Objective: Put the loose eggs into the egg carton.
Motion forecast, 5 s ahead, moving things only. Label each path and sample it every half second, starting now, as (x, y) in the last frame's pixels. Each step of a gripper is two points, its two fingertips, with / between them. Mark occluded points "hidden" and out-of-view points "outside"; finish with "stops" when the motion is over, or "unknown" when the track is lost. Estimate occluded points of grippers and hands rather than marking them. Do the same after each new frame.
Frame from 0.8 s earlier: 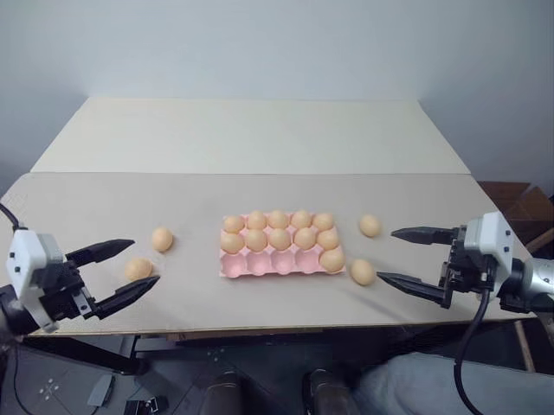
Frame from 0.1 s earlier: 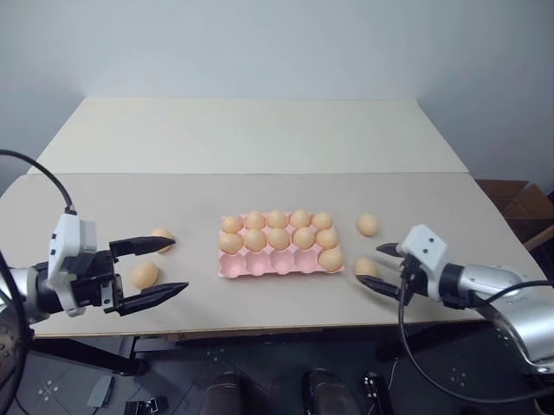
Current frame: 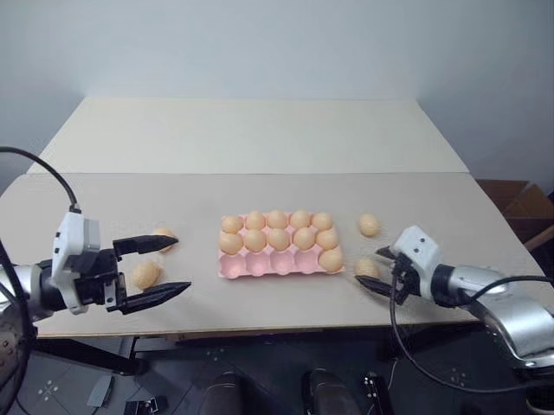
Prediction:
light brown egg: (365, 271) (346, 241) (315, 249) (306, 258) (303, 258) (302, 258) (302, 258) hidden hidden (302, 258) (304, 258)
light brown egg: (369, 226) (362, 224) (365, 225) (366, 225) (363, 223) (365, 221) (355, 207) (283, 250) (281, 255) (278, 260) (280, 262)
light brown egg: (145, 275) (137, 276) stops
left gripper: (179, 239)/(192, 283) (181, 241)/(193, 285) (181, 238)/(194, 283) (172, 240)/(185, 283) (154, 235)/(169, 277) (156, 232)/(171, 274) (155, 233)/(171, 276) (159, 235)/(174, 278) (147, 241)/(164, 280) (134, 247)/(153, 283) (103, 265)/(136, 286)
right gripper: (375, 252)/(354, 277) (353, 228)/(336, 251) (321, 232)/(302, 257) (361, 225)/(341, 259) (388, 223)/(368, 255) (379, 214)/(359, 236) (367, 202)/(344, 214) (293, 238)/(274, 259) (330, 235)/(313, 263) (367, 232)/(353, 267) (379, 230)/(365, 267)

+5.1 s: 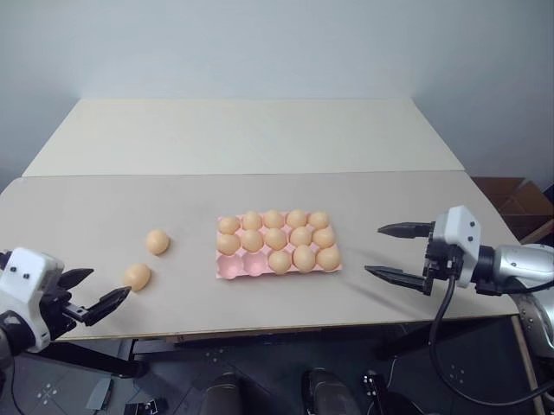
light brown egg: (136, 277) (137, 277) (159, 267) (196, 265) (233, 263) (258, 262) stops
light brown egg: (158, 241) (158, 241) (159, 240) (158, 241) (157, 242) (160, 240) (161, 240) (160, 240) (198, 250) (234, 262) (230, 265)
left gripper: (94, 270)/(132, 287) (126, 270)/(158, 280) (153, 259)/(171, 271) (156, 253)/(176, 271) (158, 246)/(181, 270) (133, 255)/(162, 280) (139, 238)/(171, 249) (152, 237)/(176, 241) (194, 243)/(213, 255) (238, 247)/(251, 274) (213, 226)/(229, 259)
right gripper: (377, 230)/(364, 267) (372, 224)/(358, 263) (371, 222)/(356, 260) (368, 222)/(352, 260) (365, 222)/(349, 260) (364, 220)/(348, 259) (362, 214)/(347, 253) (361, 215)/(346, 255) stops

